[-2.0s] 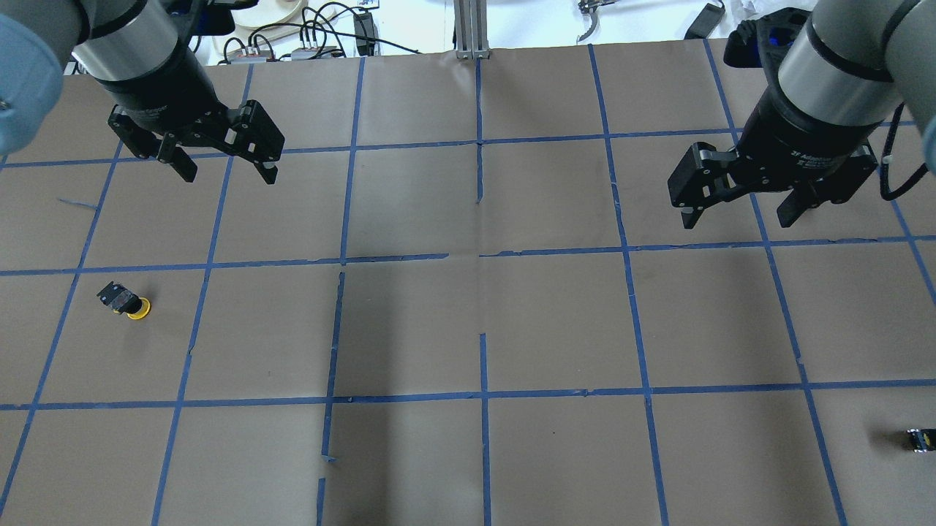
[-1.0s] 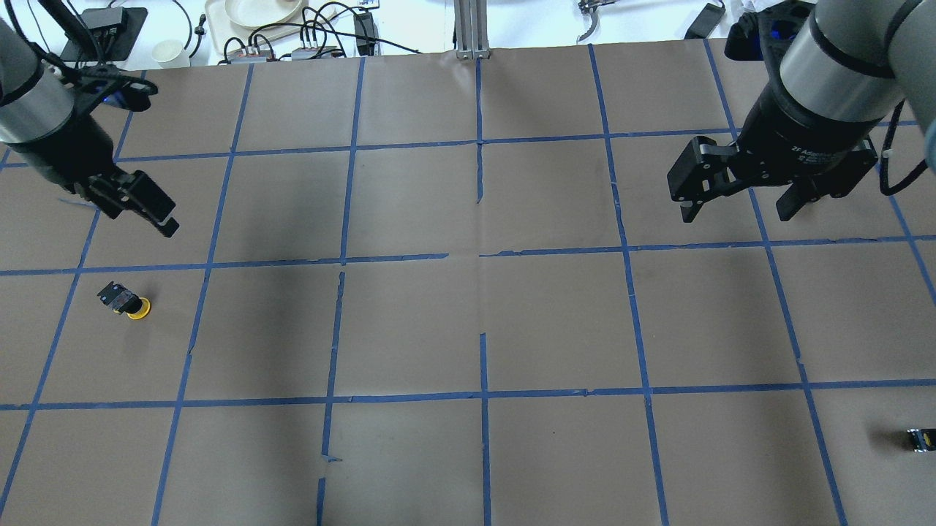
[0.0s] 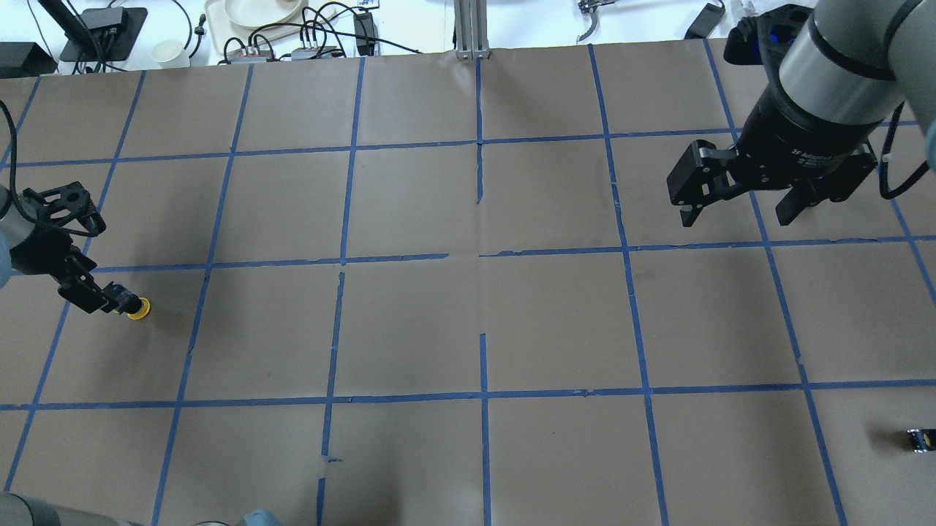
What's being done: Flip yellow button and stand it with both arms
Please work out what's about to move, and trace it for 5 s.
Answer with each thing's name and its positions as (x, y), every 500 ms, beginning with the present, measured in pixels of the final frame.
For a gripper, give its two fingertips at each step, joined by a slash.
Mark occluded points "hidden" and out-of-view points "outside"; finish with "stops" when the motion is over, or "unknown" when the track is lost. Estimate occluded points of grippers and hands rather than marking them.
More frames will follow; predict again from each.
yellow push button: (124, 302) (124, 302) (124, 302) (127, 282) (169, 260) (313, 201) (407, 149) (453, 120) (487, 97) (494, 87) (494, 85)
robot's left gripper: (92, 269)/(113, 305) (103, 282)/(121, 316) (109, 288)/(121, 310) (110, 274)/(118, 287) (176, 246)/(184, 257) (297, 205)/(305, 206) (401, 159)/(407, 147) (461, 124)/(460, 104) (492, 115)/(489, 92) (493, 107)/(488, 83) (494, 105)/(488, 81)
robot's right gripper: (689, 219)/(777, 219) (688, 220)/(776, 220) (689, 219)/(777, 219) (690, 217)/(778, 218) (691, 221)/(778, 219) (664, 207)/(745, 219) (647, 170)/(716, 212) (603, 108)/(651, 182) (603, 49)/(634, 144) (576, 59)/(603, 162) (564, 32)/(585, 136)

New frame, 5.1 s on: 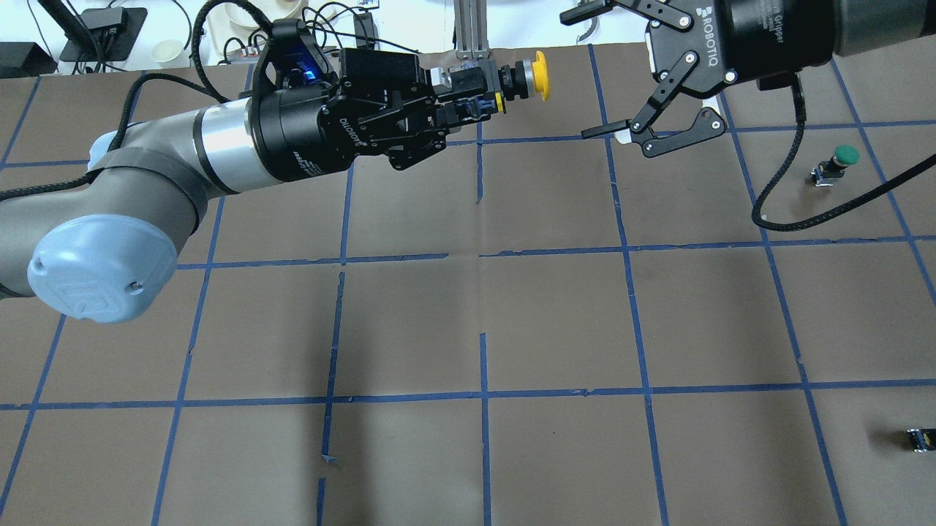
yellow push button: (494, 85) (494, 83) (494, 82) (494, 82) (494, 82) (516, 76) (563, 64) (624, 133) (724, 235) (801, 273) (866, 291)
robot's left gripper: (494, 105)/(488, 81) (493, 104)/(488, 80) (493, 103)/(488, 79) (493, 100)/(488, 76) (494, 102)/(489, 78) (490, 122)/(478, 66) (472, 144)/(468, 88) (429, 202)/(447, 164) (339, 218)/(381, 205) (269, 190)/(327, 196) (207, 162)/(275, 177)
robot's right gripper: (562, 25)/(581, 130) (536, 27)/(552, 130) (520, 31)/(537, 131) (519, 36)/(532, 122) (515, 57)/(523, 104) (516, 57)/(523, 104) (586, 43)/(591, 87) (642, 123)/(658, 158) (718, 224)/(749, 238) (791, 255)/(823, 257) (857, 283)/(884, 277)

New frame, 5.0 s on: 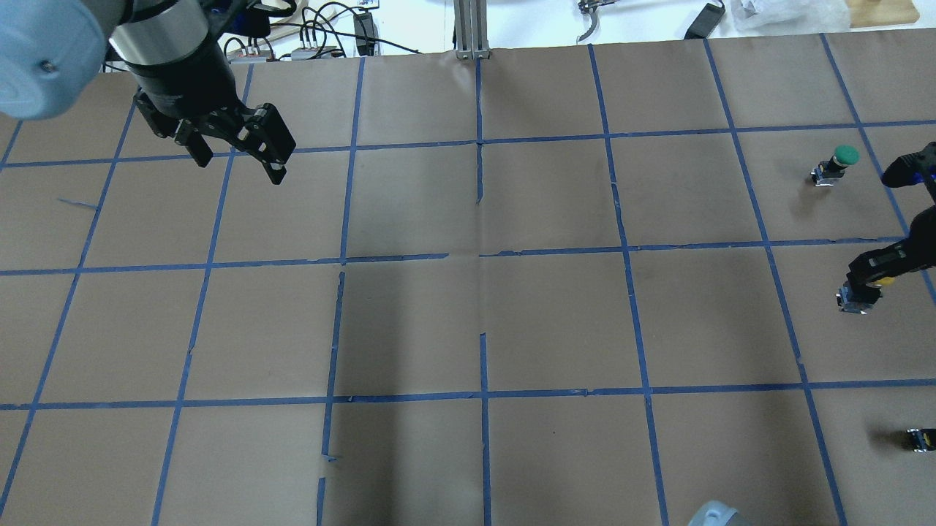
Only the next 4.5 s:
yellow push button: (864, 291) (880, 297) (888, 298) (882, 295) stops
robot's left gripper: (212, 163)/(279, 178) (181, 160)/(252, 168) (179, 164)/(251, 165) (175, 166)/(249, 164) stops
robot's right gripper: (853, 281)/(880, 275) (875, 291)/(898, 282) (886, 299)/(908, 289) (878, 289)/(899, 279) (876, 291)/(903, 279) (889, 298)/outside (875, 273)/outside (786, 227)/(859, 225) (677, 249)/(761, 246) (676, 247)/(761, 245)

